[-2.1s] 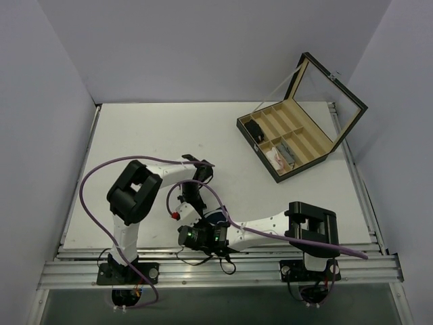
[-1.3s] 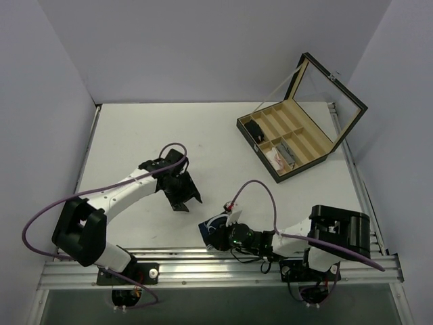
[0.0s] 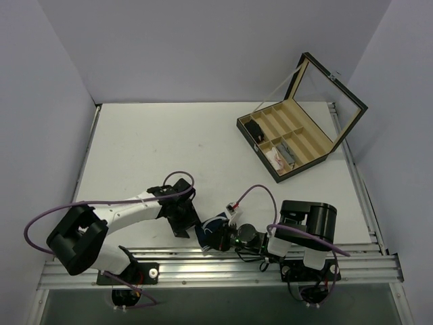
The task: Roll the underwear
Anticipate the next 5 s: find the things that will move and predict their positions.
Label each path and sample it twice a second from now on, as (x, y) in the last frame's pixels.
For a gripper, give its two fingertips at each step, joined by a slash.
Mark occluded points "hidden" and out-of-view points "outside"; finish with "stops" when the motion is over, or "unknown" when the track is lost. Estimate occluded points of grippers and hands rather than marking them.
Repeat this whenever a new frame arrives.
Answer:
navy underwear with white trim: (213, 232) (213, 230) (216, 228) (219, 227) (218, 227) (216, 222) (213, 221) (213, 222) (214, 222) (214, 221) (211, 221)
left gripper: (201, 227)/(189, 238) (207, 223)/(204, 226) (210, 222)/(206, 223) (209, 221)/(205, 223) (209, 221)/(205, 223) (206, 221)/(201, 225) (202, 216)/(193, 224) (203, 216)/(195, 224) (204, 216)/(201, 218) stops
right gripper: (209, 239)/(212, 232) (201, 238)/(205, 223) (212, 232)/(212, 218) (201, 235)/(199, 223) (204, 232)/(204, 224) (211, 227)/(213, 221) (207, 228)/(210, 221) (206, 229)/(210, 221) (209, 231)/(213, 218) (219, 234)/(223, 214) (217, 225)/(219, 205)

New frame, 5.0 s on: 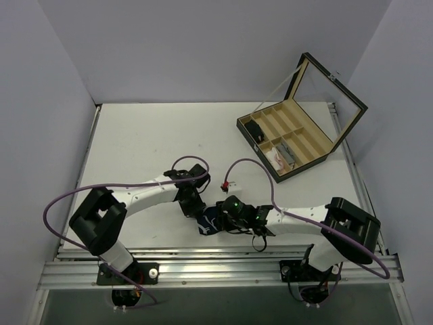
navy underwear with white trim: (210, 221) (209, 219) (207, 221) (207, 223) (207, 224) (208, 225) (209, 227) (211, 228) stops
left gripper: (205, 215)/(202, 217) (205, 214)/(201, 215) (205, 215)/(201, 216) (203, 215)/(199, 217) (203, 215)/(198, 217) (203, 214)/(196, 218) (203, 214)/(192, 222) (202, 218)/(193, 226) (203, 220)/(197, 228) (208, 222)/(204, 224) (209, 223)/(206, 224)
right gripper: (217, 224)/(219, 204) (221, 215)/(223, 197) (218, 220)/(223, 202) (203, 230)/(204, 215) (200, 230)/(202, 218) (203, 229)/(205, 221) (205, 232)/(208, 225) (206, 234)/(209, 227) (206, 235)/(210, 228) (207, 236)/(211, 226) (206, 238)/(209, 222)

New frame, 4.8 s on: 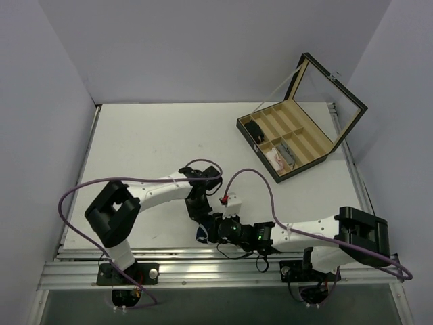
navy underwear with white trim: (210, 229) (214, 232) (216, 232) (216, 233) (218, 234) (218, 235) (216, 233) stops
left gripper: (208, 222)/(205, 224) (211, 223)/(207, 225) (210, 223)/(206, 225) (200, 208)/(186, 215) (210, 217)/(199, 224) (214, 227)/(207, 234) (213, 224)/(210, 227) (217, 223)/(213, 225) stops
right gripper: (208, 236)/(211, 220) (202, 242)/(205, 227) (206, 238)/(208, 229) (214, 239)/(216, 233) (216, 240)/(218, 234) (216, 240)/(219, 234) (209, 241)/(214, 227) (209, 239)/(214, 224) (212, 238)/(216, 226) (215, 237)/(217, 228) (217, 237)/(220, 229)

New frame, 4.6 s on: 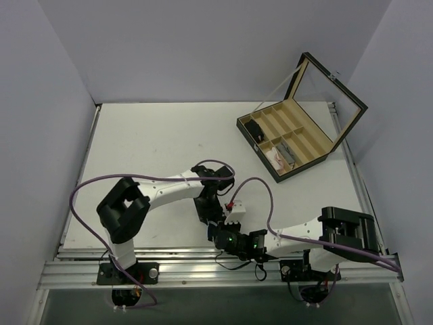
navy underwear with white trim: (219, 232) (219, 231) (220, 230) (222, 231) (225, 232) (226, 232) (225, 232) (227, 224) (235, 202) (261, 151) (292, 142)
left gripper: (219, 223)/(210, 225) (219, 223)/(210, 227) (219, 223)/(210, 229) (222, 223)/(214, 229) (226, 224)/(220, 229) (228, 224)/(223, 229) (228, 224)/(222, 228) (222, 211)/(215, 216) (214, 193)/(204, 198) (216, 192)/(206, 196) (216, 190)/(206, 195)
right gripper: (215, 236)/(218, 228) (217, 237)/(220, 229) (219, 238)/(223, 231) (223, 239)/(229, 228) (228, 241)/(235, 225) (228, 239)/(236, 224) (227, 236)/(232, 226) (229, 227)/(232, 220) (235, 204)/(237, 198) (260, 152)/(262, 148) (290, 143)/(294, 142)

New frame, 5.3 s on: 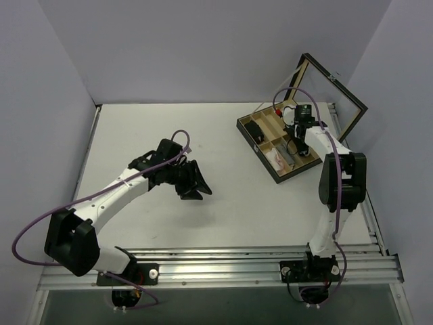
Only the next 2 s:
left gripper: (212, 194)/(202, 199) (208, 193)/(199, 199) (208, 190)/(200, 196) (203, 168)/(196, 172) (197, 146)/(192, 148)
right gripper: (300, 150)/(304, 148) (301, 156)/(305, 154) (300, 155)/(305, 153) (276, 157)/(275, 151) (251, 158)/(246, 149)

